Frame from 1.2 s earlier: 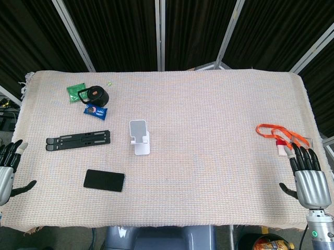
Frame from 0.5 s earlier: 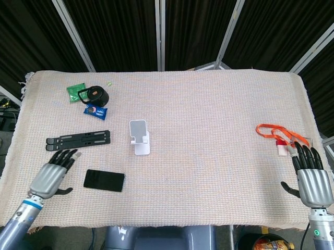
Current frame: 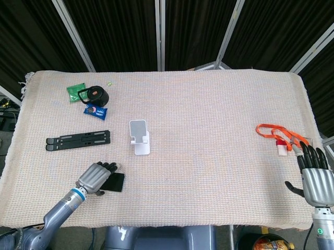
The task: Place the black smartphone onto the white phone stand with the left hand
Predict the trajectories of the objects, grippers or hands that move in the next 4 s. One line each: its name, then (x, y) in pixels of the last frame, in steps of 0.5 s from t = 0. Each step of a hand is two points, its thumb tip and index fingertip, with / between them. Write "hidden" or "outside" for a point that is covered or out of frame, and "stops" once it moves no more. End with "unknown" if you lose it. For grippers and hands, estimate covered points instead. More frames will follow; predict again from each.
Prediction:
black smartphone: (104, 180) (101, 182) (105, 165) (117, 132) (129, 118) (131, 121) (131, 123) (133, 123) (137, 122)
left robot hand: (104, 193)/(119, 166) (102, 193)/(115, 170) (104, 176)/(120, 158) (119, 147)/(138, 140) (128, 133)/(146, 131) (129, 134)/(147, 134) (129, 136)/(147, 137) (133, 139)/(153, 138) (141, 143)/(165, 137)
right robot hand: (285, 182)/(293, 145) (285, 182)/(293, 145) (287, 182)/(294, 145) (294, 180)/(305, 143) (301, 179)/(314, 142) (304, 179)/(318, 142) (305, 179)/(319, 142) stops

